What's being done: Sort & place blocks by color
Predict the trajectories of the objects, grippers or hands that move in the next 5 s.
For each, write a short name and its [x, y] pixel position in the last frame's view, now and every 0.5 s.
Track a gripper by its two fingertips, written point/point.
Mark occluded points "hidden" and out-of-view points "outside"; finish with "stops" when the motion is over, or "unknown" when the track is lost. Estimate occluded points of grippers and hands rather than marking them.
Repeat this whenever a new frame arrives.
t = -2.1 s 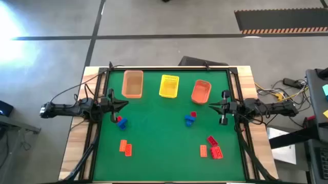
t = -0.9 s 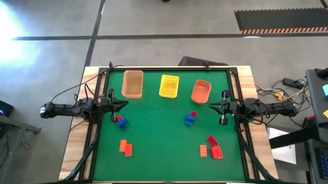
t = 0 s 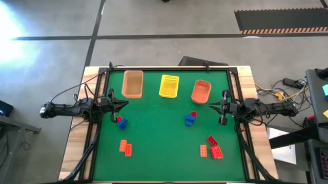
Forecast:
robot's left gripper: [130, 103]/[130, 104] [130, 103]/[130, 104] [128, 101]/[128, 101] [111, 88]/[111, 88] [119, 83]/[119, 83] [142, 93]/[142, 93] [147, 99]/[147, 99] [143, 96]/[143, 96] stops
robot's right gripper: [207, 107]/[207, 106] [210, 103]/[210, 102] [215, 94]/[215, 94] [222, 89]/[221, 88] [224, 83]/[224, 82] [209, 84]/[209, 83] [194, 95]/[195, 94] [192, 111]/[192, 110] [187, 114]/[188, 113] [186, 117]/[188, 111] [186, 119]/[188, 113]

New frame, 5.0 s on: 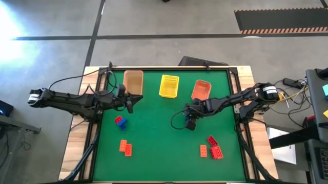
long blue block: [190, 118] [190, 119] [185, 114] [177, 103] [172, 96] [168, 90] stops
robot's left gripper: [143, 96]/[143, 96] [143, 96]/[143, 96] [143, 96]/[143, 96] [143, 96]/[143, 96] [143, 96]/[143, 96] [141, 100]/[141, 100] [131, 117]/[131, 117] [127, 129]/[127, 129] [119, 144]/[120, 144] [118, 140]/[125, 142] [119, 140]/[127, 141]
robot's right gripper: [186, 119]/[188, 113] [187, 119]/[188, 114] [186, 119]/[187, 117] [172, 91]/[174, 89] [166, 80]/[168, 78] [165, 79]/[168, 77] [167, 77]/[170, 75] stops

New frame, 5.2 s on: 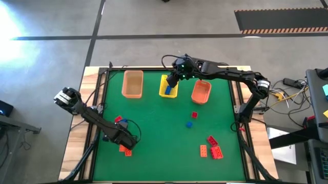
orange block: [123, 146] [121, 145] [130, 126] [131, 97] [132, 82] stops
robot's left gripper: [121, 141]/[126, 141] [120, 140]/[124, 141] [129, 118]/[132, 119] [134, 80]/[138, 81] [129, 77]/[133, 78] [129, 79]/[133, 80] [129, 79]/[134, 80] [133, 77]/[138, 78] [135, 72]/[139, 74] stops
robot's right gripper: [169, 76]/[172, 73] [169, 76]/[172, 73] [170, 75]/[172, 73] [177, 72]/[179, 70] [176, 75]/[178, 73] [176, 77]/[178, 75] [176, 80]/[178, 78] [187, 106]/[190, 105] [197, 113]/[202, 112] [193, 114]/[200, 115] [191, 117]/[197, 116]

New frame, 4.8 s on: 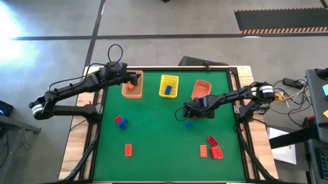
small red block: [194, 115] hidden hidden hidden [202, 93] [202, 95] hidden hidden hidden hidden hidden
robot's left gripper: [136, 73]/[140, 75] [136, 73]/[140, 75] [136, 74]/[140, 75] [136, 74]/[140, 75] [136, 74]/[140, 76] [138, 79]/[142, 80] [144, 93]/[147, 95] [144, 121]/[148, 121] [128, 142]/[135, 142] [126, 147]/[133, 148] [125, 147]/[131, 148]
robot's right gripper: [191, 116]/[198, 116] [190, 117]/[194, 116] [180, 111]/[184, 110] [195, 93]/[199, 92] [199, 92]/[205, 90] [196, 94]/[203, 91] [191, 98]/[198, 96] stops

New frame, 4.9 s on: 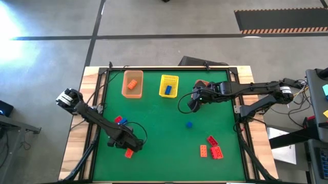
red-orange block: [130, 152] [130, 152] [130, 152] [130, 151] [129, 135] [131, 93] [127, 81] [130, 84] stops
robot's left gripper: [126, 148]/[132, 148] [127, 150]/[133, 152] [128, 148]/[136, 152] [129, 148]/[133, 151] [133, 132]/[136, 134] [129, 86]/[132, 87] [125, 78]/[130, 79] [124, 76]/[131, 78] [126, 70]/[132, 72] [126, 66]/[132, 69] [127, 67]/[133, 69]
robot's right gripper: [193, 99]/[198, 94] [193, 99]/[198, 94] [193, 99]/[197, 94] [192, 99]/[197, 95] [192, 101]/[197, 97] [190, 104]/[196, 101] [189, 103]/[195, 101] [189, 106]/[195, 105] [189, 111]/[195, 111] [185, 120]/[192, 120] [186, 124]/[195, 123]

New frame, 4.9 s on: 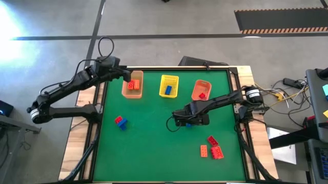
small blue block: [189, 124] [189, 124] [189, 124] [188, 123] hidden hidden hidden hidden hidden hidden [170, 83]
robot's left gripper: [127, 67]/[133, 69] [127, 67]/[133, 70] [127, 67]/[133, 70] [127, 67]/[133, 70] [128, 68]/[134, 70] [132, 64]/[137, 64] [138, 67]/[141, 67] [140, 68]/[142, 68] [140, 69]/[143, 69] [134, 95]/[139, 96] [134, 107]/[140, 109]
robot's right gripper: [186, 124]/[195, 124] [185, 125]/[194, 124] [185, 125]/[191, 124] [186, 125]/[190, 124] [184, 113]/[188, 112] [182, 88]/[186, 87] [178, 80]/[181, 78] [177, 81]/[180, 79] [172, 80]/[176, 78] [170, 80]/[175, 78] [179, 109]/[183, 106]

